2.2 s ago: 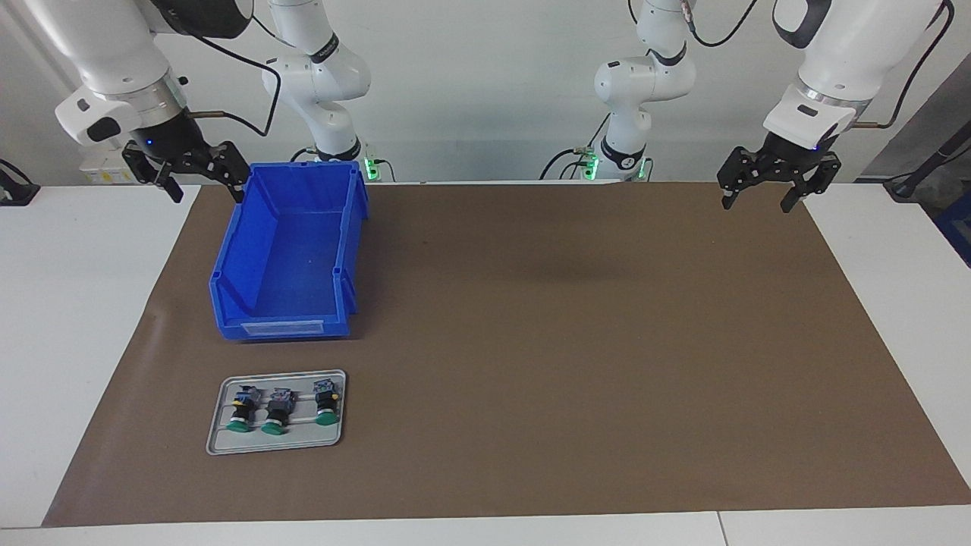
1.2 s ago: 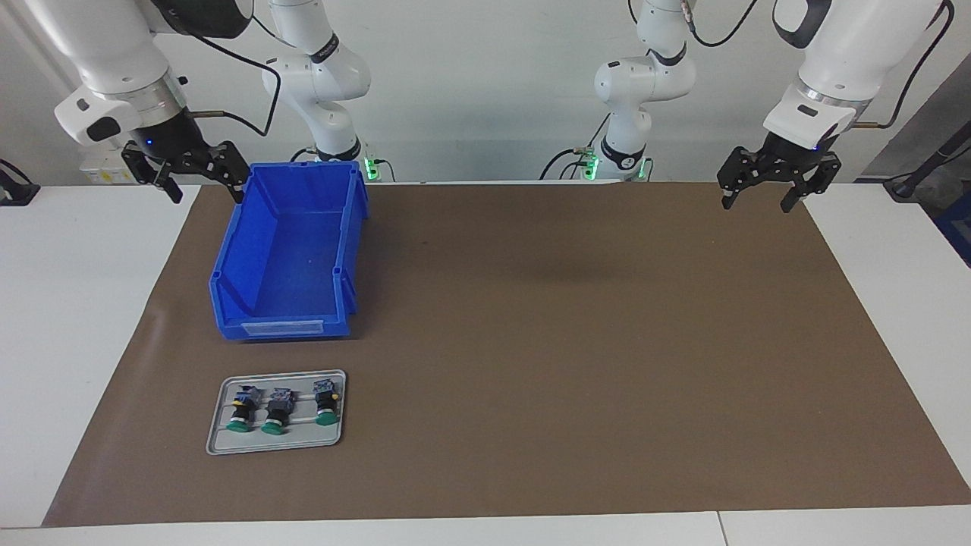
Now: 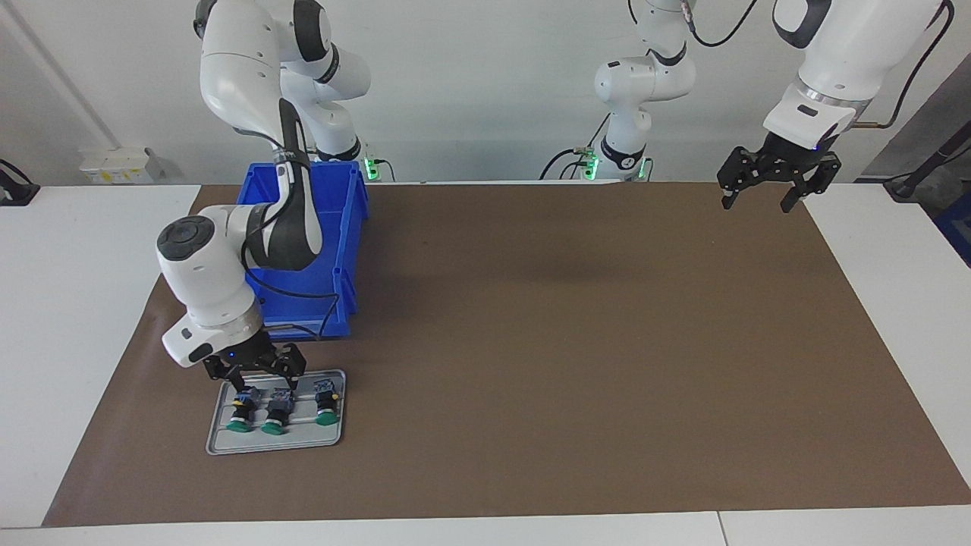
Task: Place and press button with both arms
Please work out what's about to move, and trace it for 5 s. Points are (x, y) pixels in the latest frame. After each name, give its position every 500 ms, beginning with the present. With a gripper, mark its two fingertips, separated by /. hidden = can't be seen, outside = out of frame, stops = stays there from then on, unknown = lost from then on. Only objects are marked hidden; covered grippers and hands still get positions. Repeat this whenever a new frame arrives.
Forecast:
green-capped push button: (278, 411) (278, 411) (276, 412) (297, 403) (381, 364) (465, 326) (526, 298) (526, 302) stops
robot's left gripper: (730, 204)/(785, 206) (730, 204)/(785, 206) (730, 204)/(785, 206) (730, 204)/(785, 206) (730, 204)/(785, 206) (730, 204)/(785, 206) (730, 204)/(785, 206) (727, 208)/(783, 211) (713, 219)/(769, 228) (661, 222)/(698, 245) (563, 253)/(582, 279)
robot's right gripper: (241, 387)/(291, 385) (257, 404)/(302, 402) (270, 408)/(295, 406) (272, 394)/(292, 397) (345, 349)/(356, 363) (487, 301)/(492, 316) (534, 295)/(538, 308) (530, 300)/(534, 313) (528, 291)/(540, 319) (457, 273)/(478, 301) (340, 255)/(379, 275)

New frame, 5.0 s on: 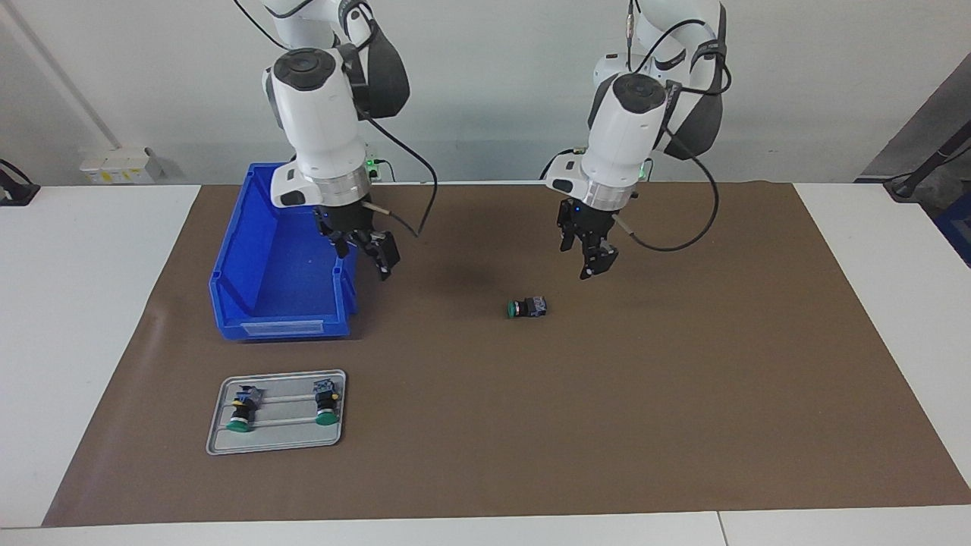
green-capped push button: (526, 308) (526, 308) (526, 309) (525, 310) (533, 311) (554, 308) (577, 299) (573, 293) (556, 282) (547, 287) (545, 290)
robot's left gripper: (567, 251)/(586, 277) (526, 287)/(537, 313) (510, 295)/(519, 320) (507, 303)/(516, 325) (511, 311)/(519, 325) (539, 301)/(551, 315) (567, 292)/(578, 308) (564, 286)/(576, 302) (545, 273)/(556, 289) (538, 279)/(547, 293) (538, 281)/(549, 294)
robot's right gripper: (345, 256)/(383, 277) (227, 255)/(275, 263) (195, 232)/(246, 238) (174, 189)/(230, 195) (183, 195)/(241, 199) stops

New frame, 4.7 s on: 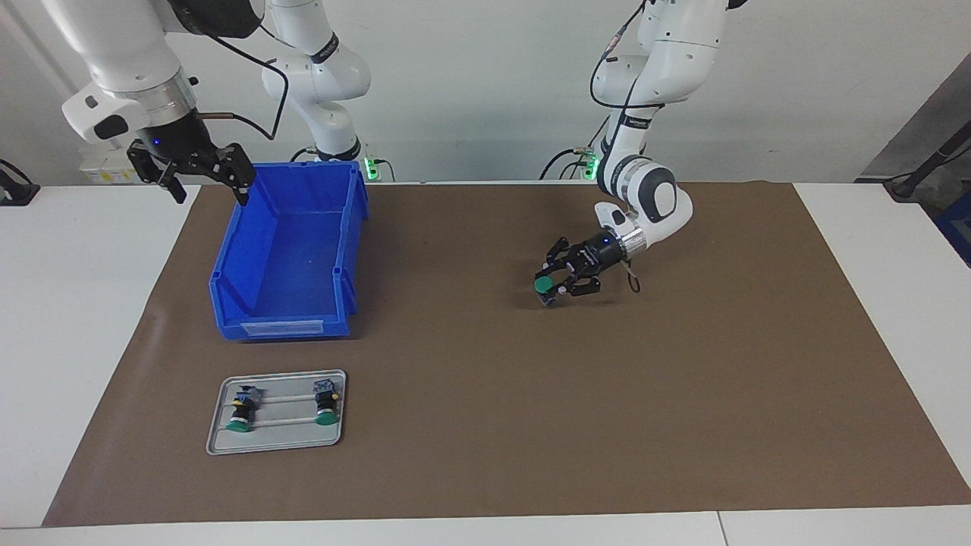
robot's left gripper: (538, 281)/(548, 295) (538, 280)/(548, 294) (539, 281)/(550, 295) (542, 283)/(554, 298) (545, 275)/(570, 304) (546, 270)/(571, 300) (575, 263)/(602, 294) (604, 257)/(629, 290) (580, 251)/(602, 273) (569, 263)/(569, 263) (560, 280)/(560, 280)

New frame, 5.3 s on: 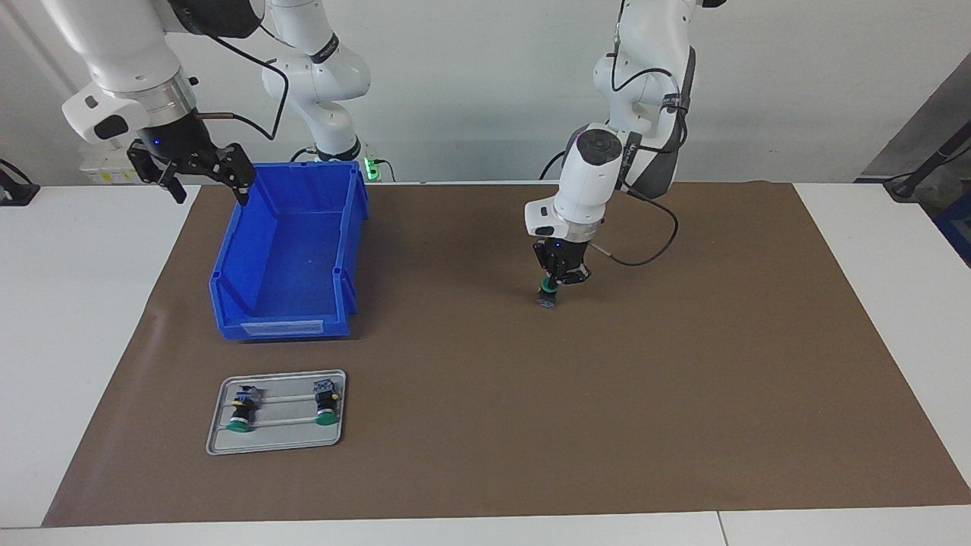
robot's left gripper: (553, 286)/(553, 286) (553, 287)/(553, 287) (560, 277)/(576, 286) (612, 264)/(656, 277) (684, 247)/(731, 247) (729, 203)/(782, 203) (728, 187)/(781, 188) (727, 185)/(781, 185) (738, 190)/(793, 189) (744, 185)/(800, 185) (737, 187)/(791, 187)
robot's right gripper: (184, 198)/(242, 201) (184, 198)/(242, 201) (184, 198)/(242, 201) (184, 198)/(242, 201) (184, 198)/(242, 201) (184, 198)/(242, 201) (184, 198)/(242, 201) (184, 198)/(242, 201) (184, 198)/(242, 201) (185, 197)/(243, 199) (224, 211)/(280, 213)

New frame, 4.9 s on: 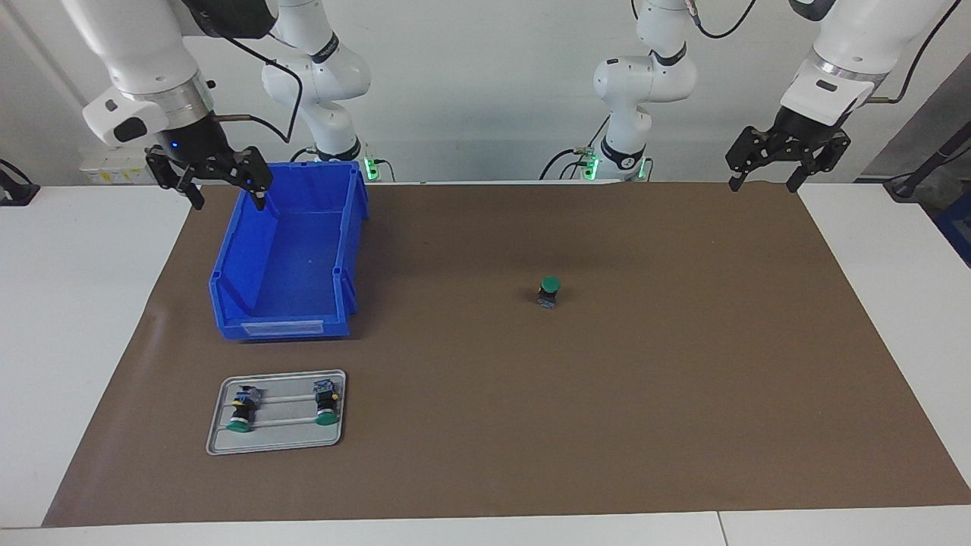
green-capped push button: (548, 293) (548, 293) (548, 293) (548, 293) (548, 293) (547, 293) (545, 293) (543, 293) (499, 280) (344, 265) (255, 276)
robot's right gripper: (201, 205)/(259, 206) (372, 228)/(422, 234) (499, 264)/(540, 276) (522, 280)/(560, 292) (522, 291)/(561, 299) (526, 296)/(555, 302) (528, 297)/(554, 302) (533, 299)/(551, 302) (497, 287)/(517, 291) (324, 267)/(349, 270) (234, 297)/(257, 296)

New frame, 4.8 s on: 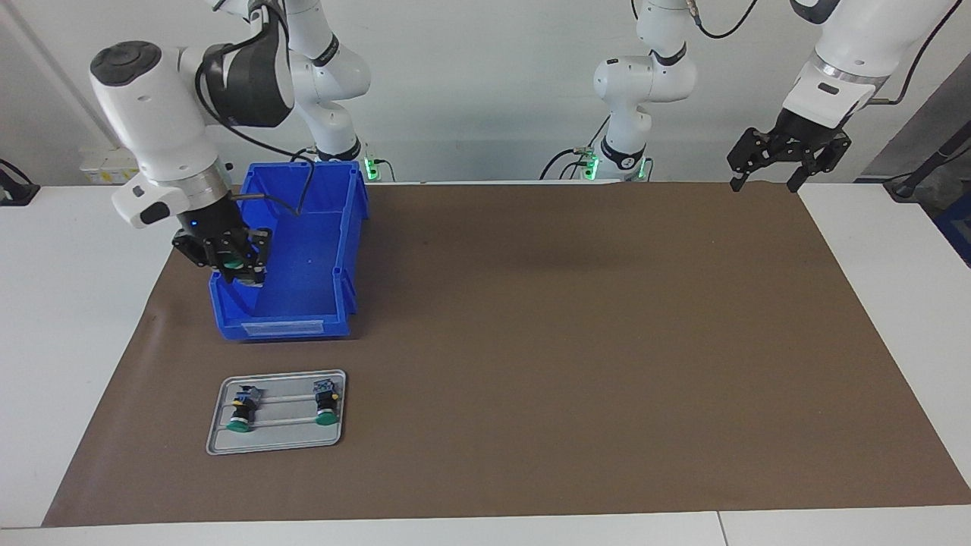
green-capped push button: (243, 270) (278, 288) (296, 289) stops
robot's right gripper: (234, 279)/(259, 279) (271, 303)/(292, 301) (289, 298)/(308, 297) (271, 294)/(308, 291) (224, 253)/(276, 252) (197, 200)/(253, 203) (201, 210)/(256, 214) (187, 195)/(245, 199) (196, 197)/(253, 200) (191, 189)/(248, 191) (182, 187)/(242, 191)

